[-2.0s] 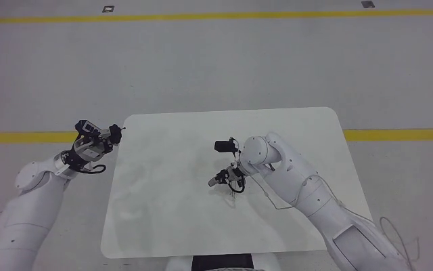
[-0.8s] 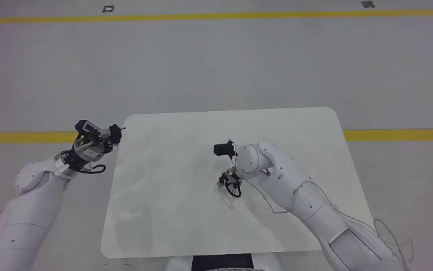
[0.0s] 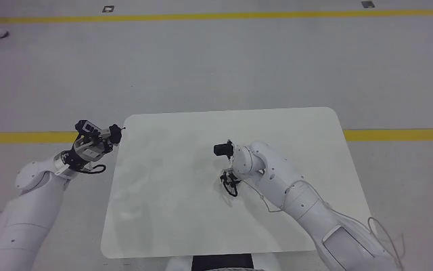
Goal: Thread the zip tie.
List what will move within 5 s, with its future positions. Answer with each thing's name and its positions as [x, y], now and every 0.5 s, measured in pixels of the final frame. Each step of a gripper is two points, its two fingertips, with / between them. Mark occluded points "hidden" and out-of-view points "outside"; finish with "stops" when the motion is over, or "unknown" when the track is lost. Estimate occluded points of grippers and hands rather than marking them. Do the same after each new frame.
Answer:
black zip tie: [232, 186] hidden hidden hidden hidden hidden hidden hidden hidden hidden [223, 169]

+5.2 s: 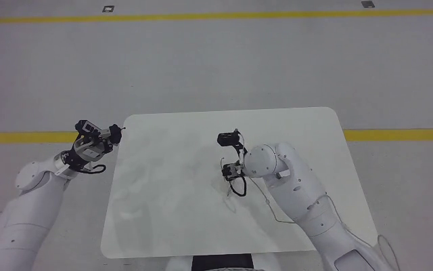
black zip tie: [223, 169] [206, 152] [194, 136] [181, 124] [178, 117] [195, 115] [211, 112] stops
black zip tie: [114, 133] [114, 133] [114, 133] [114, 133] [122, 134] [140, 135] [158, 135] [165, 135] [172, 134] [178, 133] [181, 133]
robot's left gripper: [120, 129]/[120, 129] [120, 129]/[120, 129] [120, 129]/[120, 129] [120, 129]/[120, 129] [130, 131]/[129, 131] [161, 133]/[160, 133] [164, 132]/[164, 132] [164, 132]/[164, 132] [177, 136]/[177, 135] [187, 131]/[187, 131] [187, 130]/[187, 130]
robot's right gripper: [223, 174]/[223, 174] [206, 158]/[206, 158] [199, 150]/[199, 150] [172, 124]/[173, 124] [175, 123]/[175, 122] [207, 119]/[207, 119] [208, 119]/[208, 119] [208, 119]/[208, 119] [208, 119]/[208, 119] [208, 119]/[208, 119] [205, 121]/[205, 121]

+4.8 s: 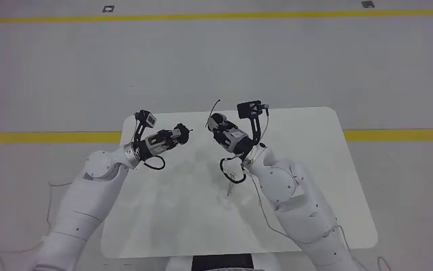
black zip tie: [211, 112] [205, 115] [200, 117] [195, 118] [195, 118] [196, 119] [195, 119] stops
robot's right gripper: [208, 119]/[208, 119] [198, 124]/[199, 124] [196, 124]/[197, 124] stops

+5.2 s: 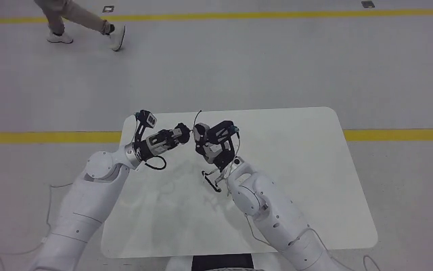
black zip tie: [194, 123] [190, 125] [188, 118] [183, 114] [179, 112] [178, 112] [177, 112] [177, 112] [176, 112] [179, 117] [183, 126]
black zip tie: [183, 132] [181, 129] [177, 127] [173, 127] stops
robot's left gripper: [188, 130]/[188, 130] [186, 127]/[186, 127] [185, 124]/[185, 124] [178, 124]/[178, 124] stops
robot's right gripper: [193, 127]/[194, 127] [187, 136]/[216, 121] [186, 140]/[222, 121] [191, 141]/[231, 118] [189, 143]/[229, 119] [178, 142]/[217, 116] [181, 130]/[197, 119] [178, 129]/[192, 119] [182, 124]/[183, 124] [184, 127]/[184, 127] [188, 131]/[188, 131]

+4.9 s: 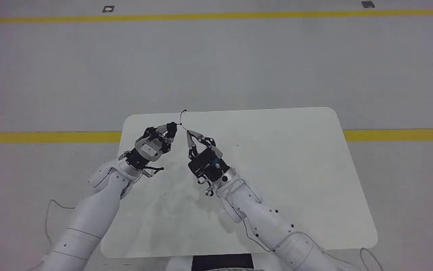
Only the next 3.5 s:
black zip tie: [182, 125] [185, 129] [189, 133] [191, 134] [193, 133] [195, 128] [198, 123] [188, 123]
robot's left gripper: [177, 125]/[176, 125] [177, 125]/[176, 125] [177, 125]/[176, 125] [177, 125]/[176, 125] [177, 125]/[176, 125] [177, 125]/[176, 125] [178, 125]/[178, 124] [163, 125]/[163, 125]
robot's right gripper: [187, 130]/[188, 130] [190, 134]/[191, 134] [193, 136]/[194, 136] [197, 137]/[197, 137] [199, 137]/[199, 137] [204, 140]/[234, 123] [206, 143]/[245, 123] [229, 131]/[271, 119]

